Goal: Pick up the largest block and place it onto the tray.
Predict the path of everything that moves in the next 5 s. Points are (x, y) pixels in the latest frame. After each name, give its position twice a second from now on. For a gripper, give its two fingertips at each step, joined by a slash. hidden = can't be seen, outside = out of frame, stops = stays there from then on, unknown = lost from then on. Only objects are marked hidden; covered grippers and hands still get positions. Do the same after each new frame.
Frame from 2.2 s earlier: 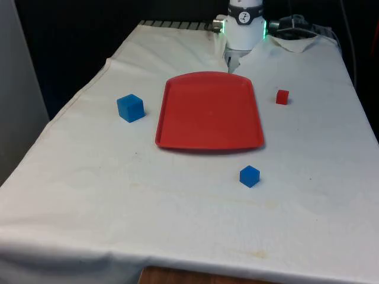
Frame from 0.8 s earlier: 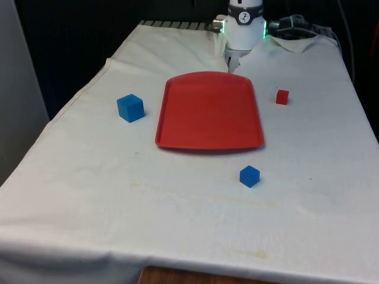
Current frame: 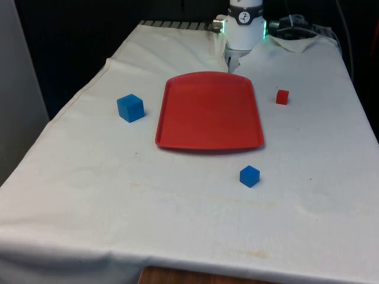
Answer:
black two-finger gripper: (144, 6)/(183, 12) (145, 10)/(186, 16) (147, 13)/(189, 19) (146, 19)/(189, 25) (136, 36)/(177, 42) (125, 52)/(165, 58) (121, 67)/(159, 73) (120, 80)/(156, 85) (117, 90)/(152, 93) (111, 96)/(146, 100) (109, 103)/(140, 106)

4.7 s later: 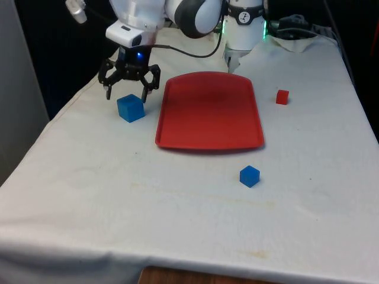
large blue cube: (131, 108) (127, 110) (125, 109) (128, 105) (135, 95) (147, 91) (168, 92) (190, 93) (209, 97) (216, 101) (216, 103)
black two-finger gripper: (108, 99)/(143, 102) (110, 106)/(138, 108) (112, 109)/(136, 109) (116, 106)/(139, 103) (123, 98)/(146, 94) (135, 94)/(158, 89) (157, 95)/(179, 89) (179, 97)/(201, 90) (199, 101)/(219, 93) (205, 105)/(225, 97) (203, 105)/(228, 97)

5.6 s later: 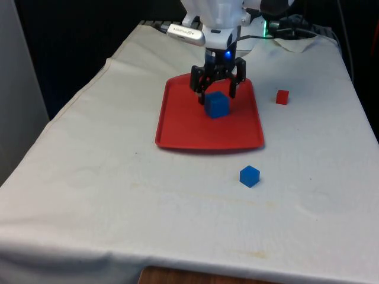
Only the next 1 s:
black two-finger gripper: (202, 105)/(232, 98) (207, 101)/(239, 92) (213, 98)/(246, 88)

